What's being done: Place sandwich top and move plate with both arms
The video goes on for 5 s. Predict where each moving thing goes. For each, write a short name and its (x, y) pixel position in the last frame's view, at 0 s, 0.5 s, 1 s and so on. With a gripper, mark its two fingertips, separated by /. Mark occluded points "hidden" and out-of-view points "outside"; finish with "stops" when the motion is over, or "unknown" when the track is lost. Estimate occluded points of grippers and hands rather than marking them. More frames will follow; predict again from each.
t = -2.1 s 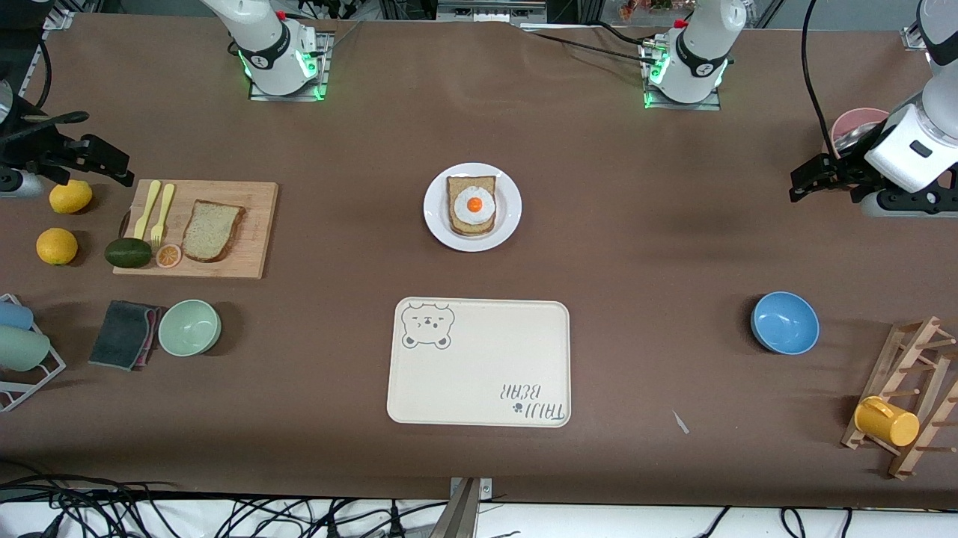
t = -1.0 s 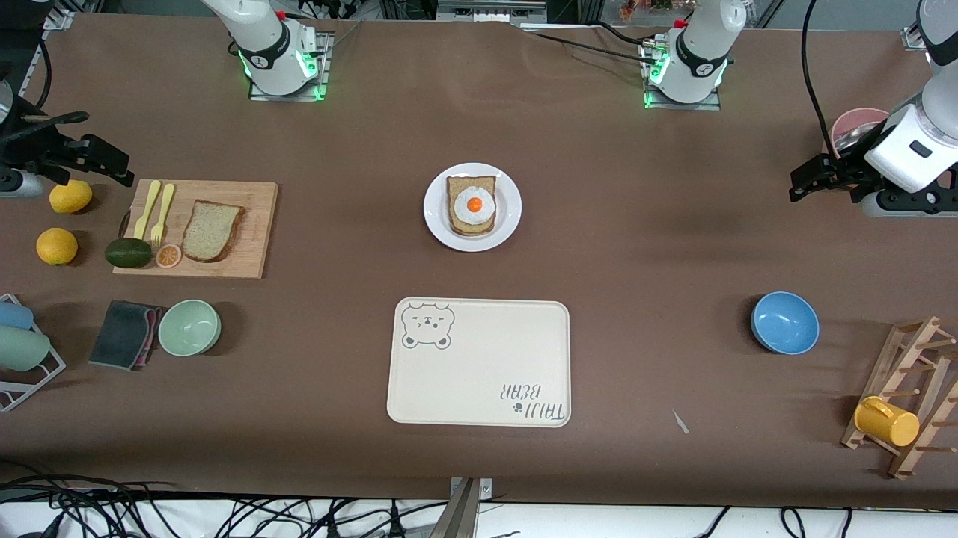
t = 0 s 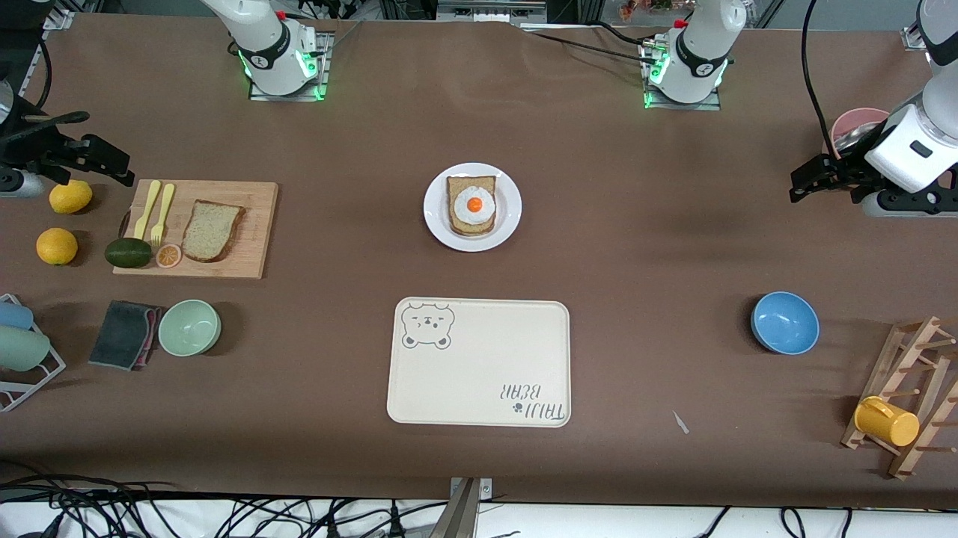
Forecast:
robot's right gripper: (70, 179)/(129, 180) (74, 180)/(133, 181) (104, 197)/(158, 198) (125, 227)/(175, 230) (163, 230)/(207, 236) (197, 235)/(233, 241) (210, 243)/(237, 248) (217, 245)/(224, 246) (218, 245)/(223, 246) (218, 244)/(221, 245) (207, 242)/(211, 243)

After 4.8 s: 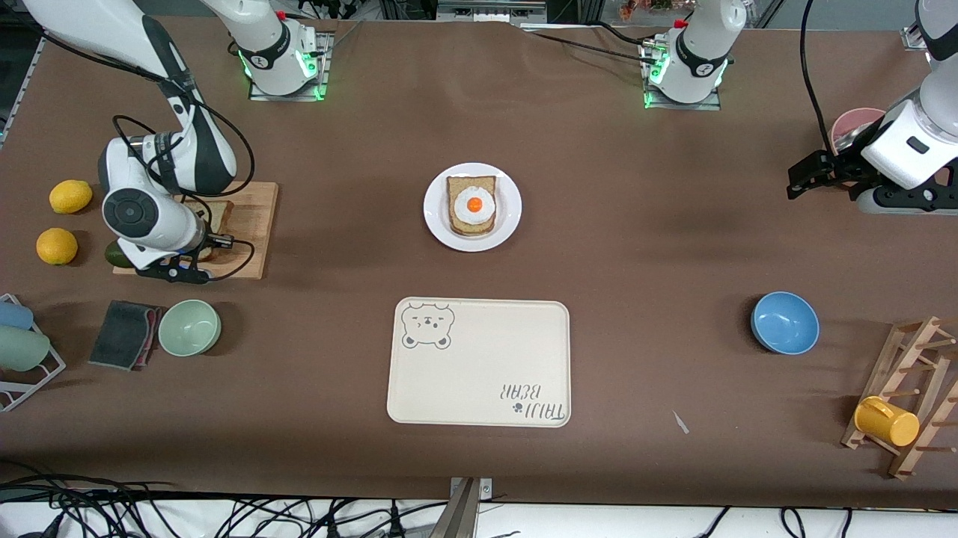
plain bread slice: (205, 227) (232, 224) (308, 216) (385, 203) hidden hidden hidden (461, 196) stops
robot's left gripper: (790, 193)/(847, 195) (792, 193)/(849, 195) (792, 193)/(849, 195) (786, 196)/(843, 198) (783, 199)/(839, 201) (785, 199)/(841, 201) (786, 199)/(842, 201) (779, 197)/(832, 206) (736, 207)/(779, 218) (694, 213)/(728, 224) (627, 219)/(649, 239)
robot's right gripper: (210, 242)/(213, 242) (233, 243)/(236, 243) (319, 233)/(323, 234) (401, 216)/(404, 216) (450, 199)/(453, 199) (474, 203)/(476, 203) (467, 210)/(485, 213) (440, 224)/(480, 232) (347, 251)/(394, 255) (252, 255)/(303, 252) (179, 242)/(231, 236)

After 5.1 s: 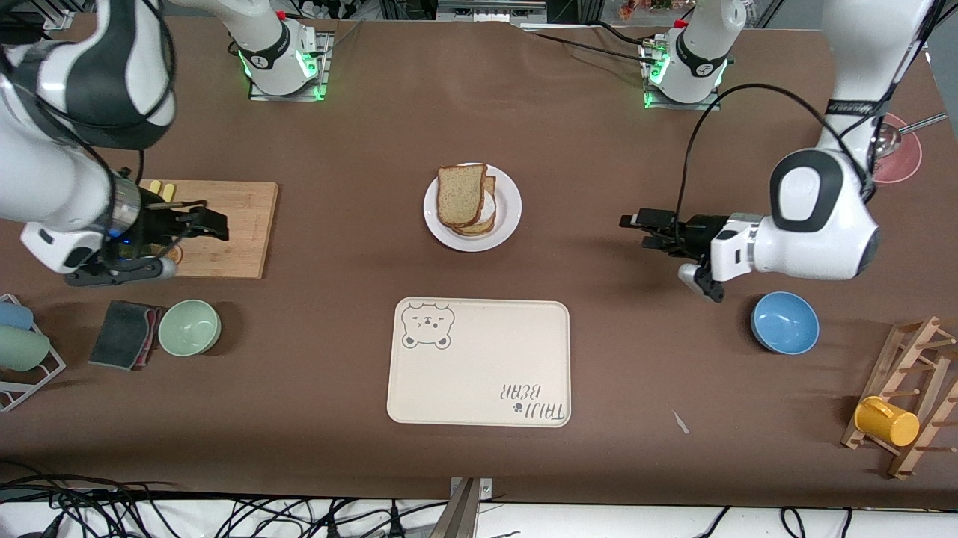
robot's left gripper: (621, 221)/(641, 240) (569, 223)/(581, 236) (530, 218)/(540, 232) (522, 206)/(527, 224) (514, 203)/(520, 220) (517, 207)/(528, 226) (507, 203)/(521, 223) (506, 206)/(518, 221) (504, 207)/(514, 219) stops
robot's right gripper: (172, 240)/(224, 234) (91, 223)/(147, 217) (75, 193)/(134, 186) (74, 185)/(133, 181) stops

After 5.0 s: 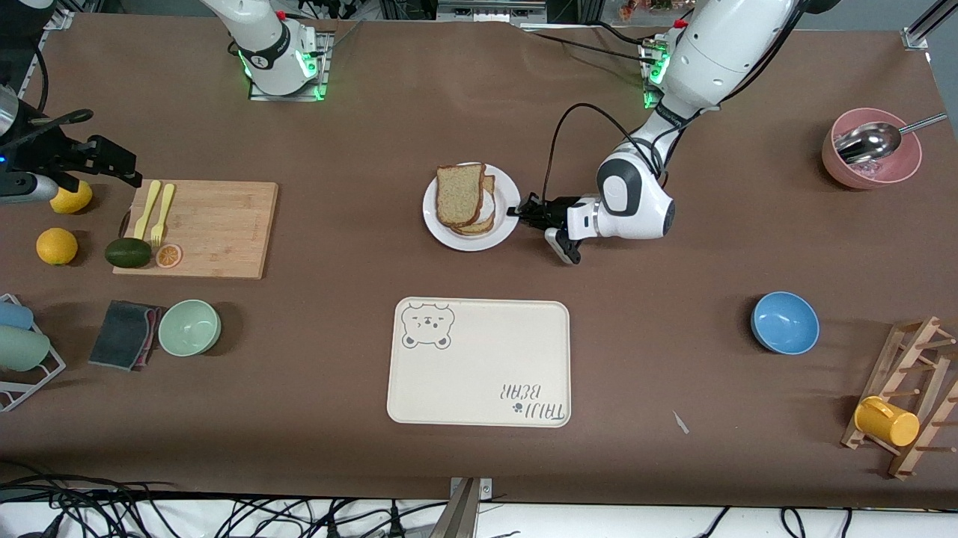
plain bread slice: (460, 196) (460, 193) (463, 200) (468, 213) (465, 245) (453, 291) (451, 334) (454, 351) stops
white round plate: (472, 206) (472, 206) (475, 212) (482, 225) (480, 257) (471, 302) (470, 341) (473, 357) stops
toast with fried egg: (472, 205) (470, 203) (475, 211) (480, 222) (478, 252) (468, 297) (467, 337) (470, 353) stops
robot's left gripper: (507, 211)/(509, 214) (507, 212)/(508, 213) (513, 219)/(513, 220) (517, 222)/(517, 223) (523, 262)/(524, 262) (517, 300)/(518, 300) (513, 332)/(514, 332) (511, 344)/(512, 344) (511, 345)/(512, 345) (509, 347)/(514, 348) (512, 351)/(519, 351)

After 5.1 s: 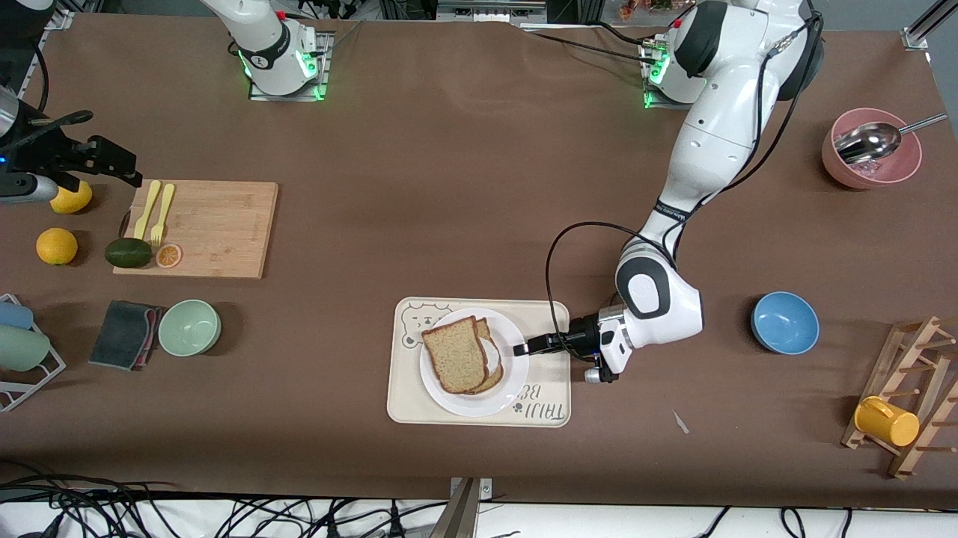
robot's left gripper: (513, 351)/(520, 351) (516, 352)/(526, 353) (524, 353)/(538, 355) (559, 330)/(586, 339) (623, 309)/(659, 316) (672, 279)/(717, 288) (711, 263)/(761, 270) (769, 211)/(825, 216) (802, 163)/(860, 167) (781, 192)/(835, 198) (784, 215)/(837, 221)

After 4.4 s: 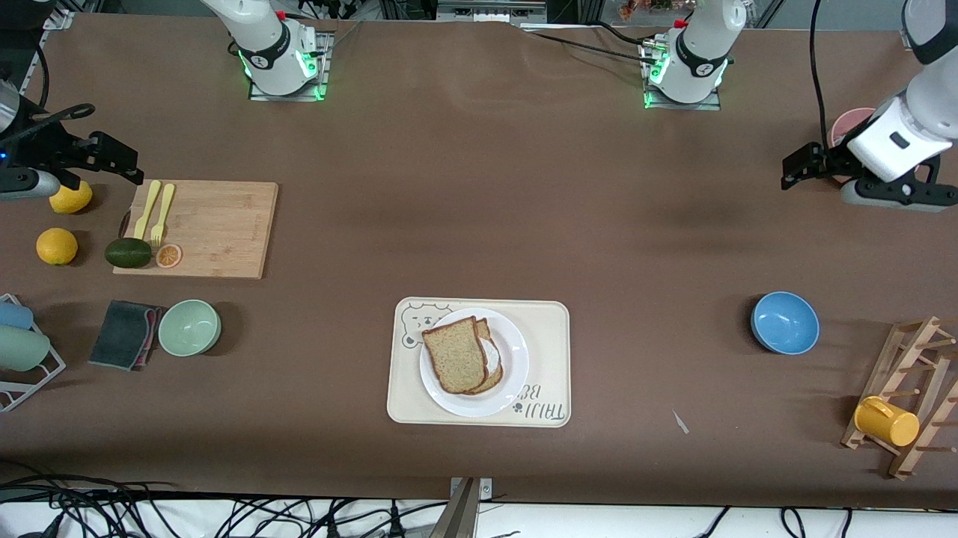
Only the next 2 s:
robot's left gripper: (785, 183)/(839, 189) (779, 214)/(832, 220) (782, 226)/(835, 232) (786, 228)/(840, 235) (790, 226)/(846, 233)

